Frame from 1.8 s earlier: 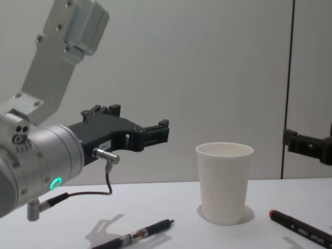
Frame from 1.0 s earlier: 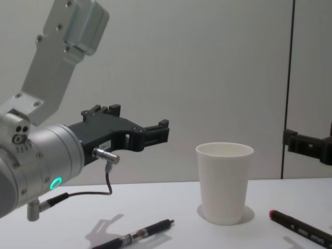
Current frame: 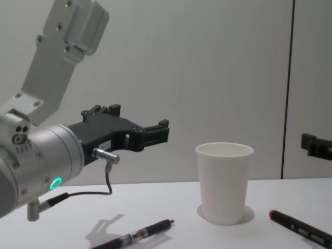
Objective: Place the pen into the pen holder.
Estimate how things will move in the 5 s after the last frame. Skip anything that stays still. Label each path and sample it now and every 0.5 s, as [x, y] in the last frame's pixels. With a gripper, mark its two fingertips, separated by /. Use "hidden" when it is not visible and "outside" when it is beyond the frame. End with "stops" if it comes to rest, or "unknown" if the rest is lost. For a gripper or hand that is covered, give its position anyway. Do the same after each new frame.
right gripper: [306, 140]/[331, 132] [321, 140]/[331, 132] [324, 149]/[331, 140] [322, 174]/[331, 162] [315, 193]/[331, 179] [302, 207]/[331, 192] [291, 220]/[326, 203] [280, 233]/[319, 214] [276, 235]/[317, 216] [278, 235]/[320, 217] [282, 230]/[325, 214]

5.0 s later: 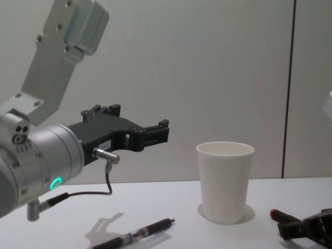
black marker with red ends: [309, 232] [309, 232] [309, 232] [309, 232] [308, 232] [307, 211] [311, 166] [315, 115] [313, 76] [287, 80] [261, 85]
right gripper: [282, 230]/[325, 214] [281, 229]/[324, 214] [282, 229]/[314, 217] [293, 227]/[305, 220] [296, 225]/[304, 220] [295, 202]/[303, 198] [298, 156]/[308, 151] [303, 103]/[314, 99] [302, 62]/[314, 57] [276, 66]/[287, 61] [250, 70]/[261, 65]

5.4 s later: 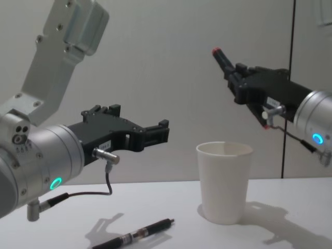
black marker with red ends: [241, 89] [231, 113] [222, 137] [212, 162] [222, 164] [216, 165] stops
right gripper: [229, 73]/[240, 68] [216, 81]/[233, 75] [202, 89]/[227, 81] [189, 98]/[220, 87] [194, 86]/[234, 75] [226, 66]/[269, 59] [237, 77]/[281, 70] [261, 101]/[306, 95] [279, 125]/[325, 117] [287, 135]/[331, 127] [287, 136]/[331, 128]

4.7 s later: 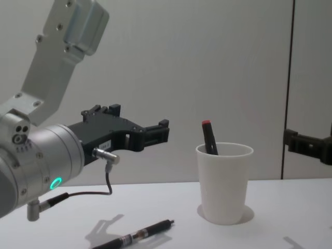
left gripper: [116, 108]/[164, 123] [118, 112]/[166, 128] [110, 128]/[154, 144] [106, 147]/[147, 165] [108, 167]/[144, 188] [110, 189]/[143, 214] [110, 210]/[143, 235] [110, 220]/[142, 244] [110, 221]/[143, 245] [110, 223]/[143, 245] [113, 225]/[142, 244]

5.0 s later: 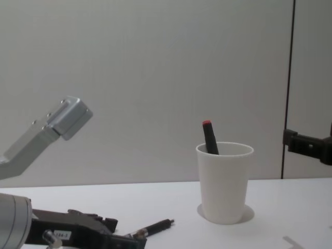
black and silver click pen: [130, 238] [130, 238] [129, 237] [122, 222] [112, 190] [95, 133] [106, 92] [147, 73] [175, 71] [199, 71] [218, 72]
left gripper: [113, 225]/[142, 244] [120, 228]/[134, 239] [122, 231]/[129, 237] [118, 216]/[125, 220] [109, 185]/[115, 188] [94, 129]/[98, 131] [105, 88]/[109, 89] [145, 70]/[149, 71] [173, 68]/[177, 68] [197, 69]/[200, 69] [217, 69]/[221, 69]

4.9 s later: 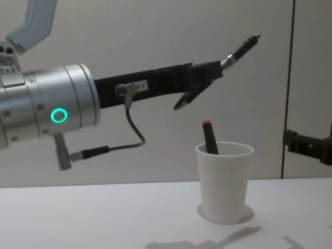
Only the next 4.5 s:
black and silver click pen: [217, 72] [223, 73] [227, 74] stops
left gripper: [216, 69]/[219, 69] [222, 70]/[225, 70] [226, 72]/[229, 72] stops
right gripper: [287, 136]/[331, 128] [287, 134]/[331, 128] [287, 126]/[331, 124] [286, 96]/[326, 110] [285, 65]/[321, 96] [283, 29]/[314, 74] [274, 10]/[302, 62] [256, 21]/[285, 72] [240, 32]/[270, 81] [228, 38]/[259, 86]

